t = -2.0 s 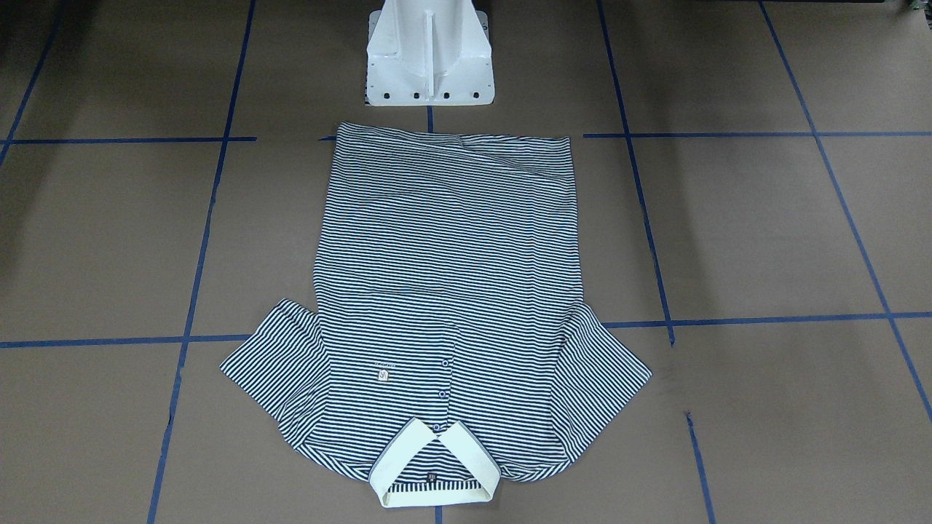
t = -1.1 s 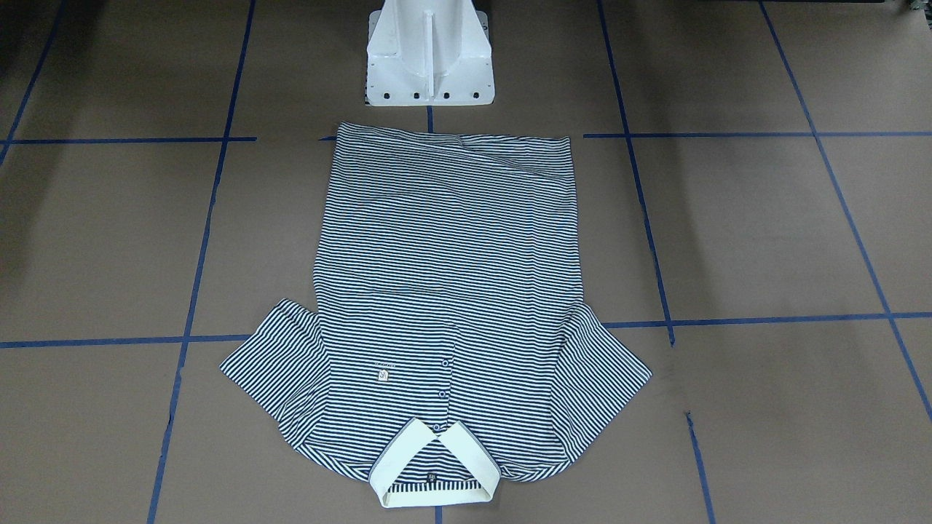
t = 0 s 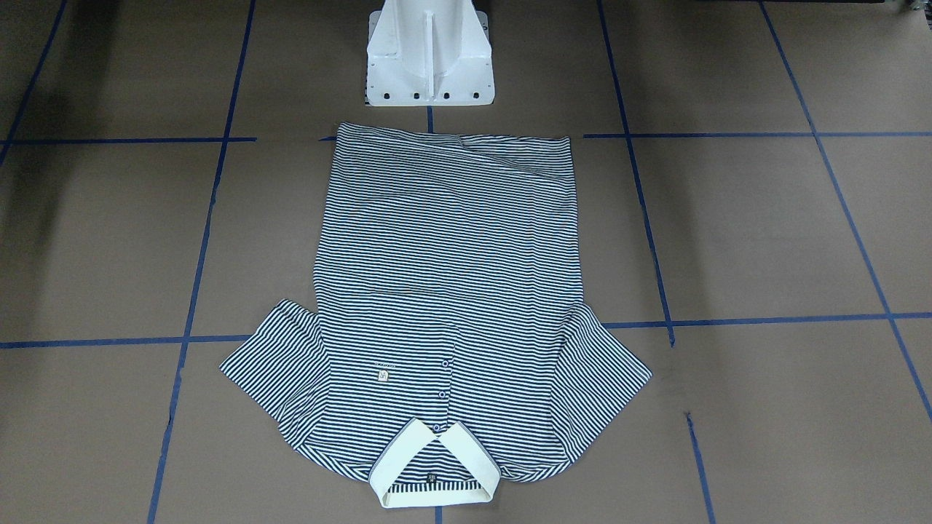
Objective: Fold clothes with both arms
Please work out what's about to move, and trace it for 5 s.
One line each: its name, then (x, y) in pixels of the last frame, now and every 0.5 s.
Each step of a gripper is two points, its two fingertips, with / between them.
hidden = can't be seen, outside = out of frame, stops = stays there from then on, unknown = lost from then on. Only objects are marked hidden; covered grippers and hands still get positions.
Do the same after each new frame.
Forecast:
robot's left gripper: outside outside outside outside outside outside outside outside outside outside outside/(893, 252)
robot's right gripper: outside (49, 352)/outside (204, 382)/(171, 383) (243, 376)/(212, 377) (245, 374)/(216, 374) (244, 372)/(219, 372) (243, 371)/(242, 371) (312, 371)/(311, 371) (382, 373)/(381, 372) (403, 374)/(377, 368) (362, 374)/(299, 371)

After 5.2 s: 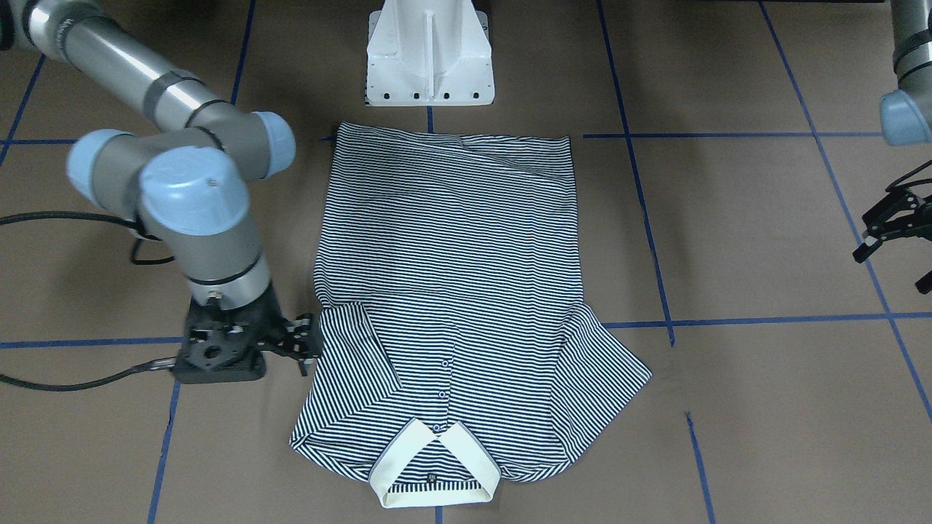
robot's left gripper: (915, 290)/(856, 261) (791, 322)/(754, 311) (704, 358)/(671, 354) (674, 377)/(644, 374) (661, 377)/(633, 375) (645, 378)/(637, 377) (631, 376)/(630, 376) (571, 373)/(570, 373) (517, 364)/(515, 364) (528, 355)/(489, 352) (550, 313)/(494, 304)
robot's right gripper: (306, 372)/(239, 375) (97, 347)/(21, 368) outside outside outside outside outside outside outside outside (54, 262)/outside

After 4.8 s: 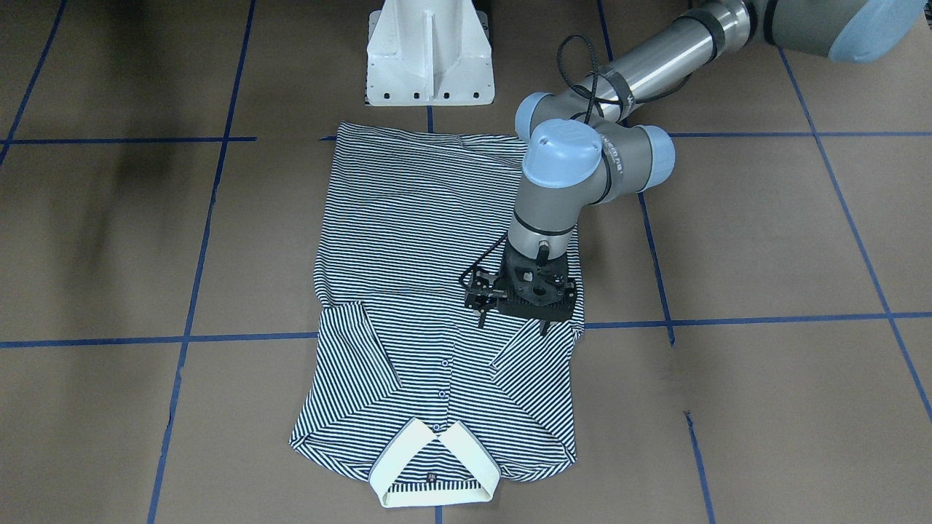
robot's left gripper: (540, 332)/(484, 325) (564, 286)/(509, 274) (589, 211)/(538, 196) (580, 167)/(549, 162) (580, 153)/(552, 150) (577, 151)/(553, 150) (576, 154)/(555, 152) (572, 151)/(553, 150) (561, 149)/(559, 148) (557, 147)/(557, 147) (553, 146)/(552, 146)
robot's right gripper: outside (153, 217)/(92, 224) (278, 154)/(230, 153) (322, 126)/(283, 125) (329, 120)/(290, 119) (329, 120)/(290, 119) (329, 121)/(289, 121) (329, 121)/(289, 121) (331, 121)/(292, 120) (347, 128)/(321, 124) (359, 132)/(334, 126)

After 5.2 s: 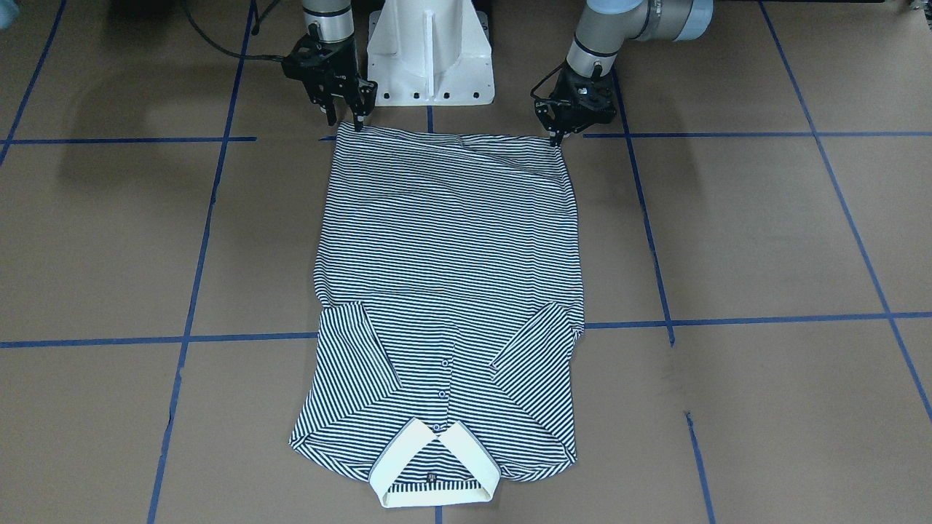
striped polo shirt with white collar: (444, 314) (444, 314) (444, 314) (443, 313) (441, 276) (439, 235) (443, 262) (447, 292) stops
robot's left gripper: (553, 146)/(552, 146) (553, 146)/(552, 146) (553, 146)/(552, 145) (549, 132)/(548, 132) (559, 52)/(558, 52) (555, 27)/(554, 26) (574, 135)/(572, 135) (587, 246)/(586, 246) (587, 314)/(586, 314) (594, 342)/(593, 342) (592, 342)/(591, 342)
robot's right gripper: (359, 133)/(335, 127) (354, 137)/(336, 133) (347, 139)/(342, 138) (334, 137)/(333, 136) (299, 71)/(299, 71) (284, 29)/(283, 29) (289, 130)/(288, 130) (291, 242)/(290, 242) (310, 321)/(310, 321) (298, 351)/(298, 351) (286, 362)/(286, 362)

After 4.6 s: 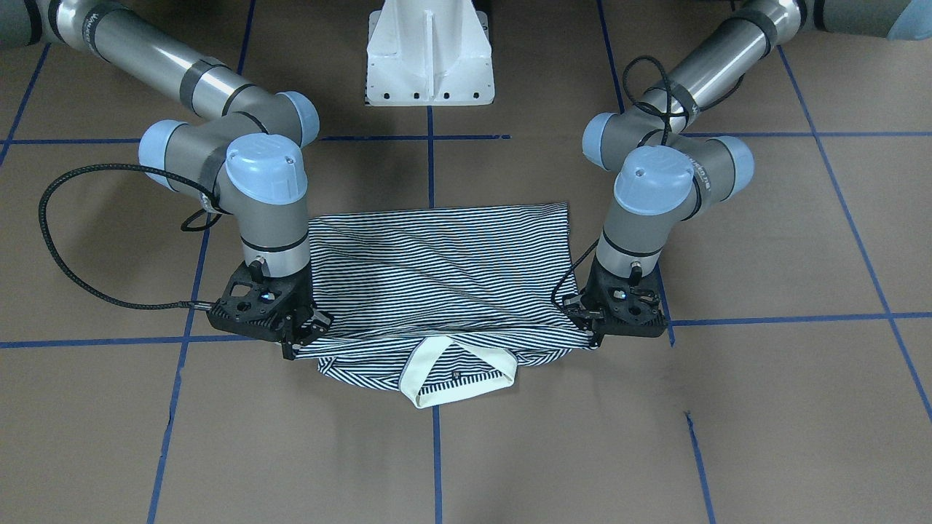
robot's left gripper: (594, 343)/(593, 343) (589, 339)/(588, 339) (586, 327)/(585, 327) (593, 316)/(592, 316) (601, 319)/(600, 319) (600, 322)/(599, 321) (587, 314)/(586, 314) (589, 317)/(588, 317) (608, 312)/(566, 302) (602, 251)/(553, 240) (569, 224)/(548, 222)
robot's right gripper: (293, 356)/(293, 356) (289, 360)/(289, 360) (299, 339)/(299, 339) (291, 315)/(290, 315) (280, 326)/(280, 326) (281, 345)/(280, 345) (291, 360)/(291, 360) (297, 361)/(287, 359) (298, 347)/(244, 343) (267, 329)/(205, 330) (264, 329)/(202, 330)

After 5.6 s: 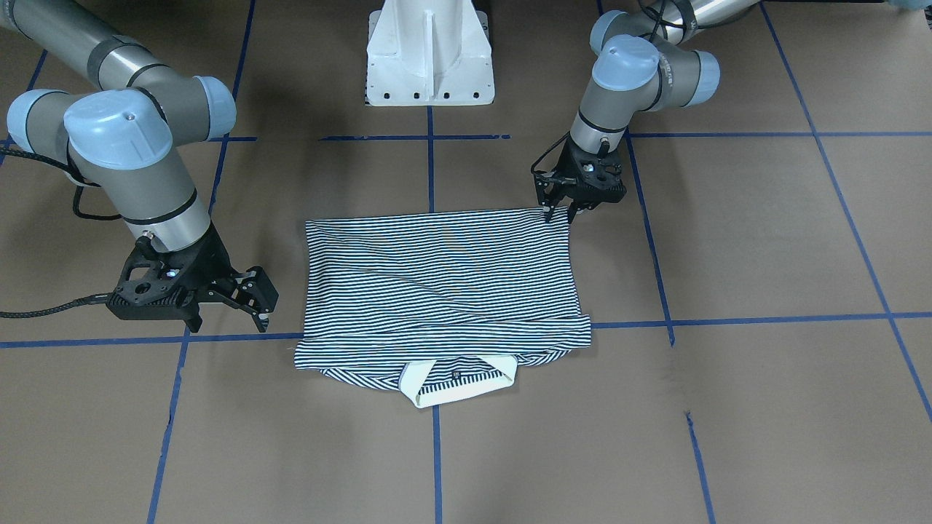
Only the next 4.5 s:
striped polo shirt with white collar: (443, 297) (444, 296) (454, 303) (481, 327) (503, 346) (517, 358) (532, 370) stops
robot's left gripper: (566, 222)/(546, 220) (559, 217)/(545, 216) (572, 227)/(572, 227) (630, 302)/(629, 302) (658, 404)/(657, 404) (691, 443)/(680, 442) (759, 453)/(694, 436) stops
robot's right gripper: (263, 329)/(201, 330) (264, 329)/(202, 330) (264, 329)/(202, 330) (264, 330)/(202, 330) (264, 330)/(202, 330) (269, 329)/(208, 329) (346, 359)/(295, 349) (421, 393)/(389, 382) (435, 393)/(406, 381) (429, 387)/(404, 376)

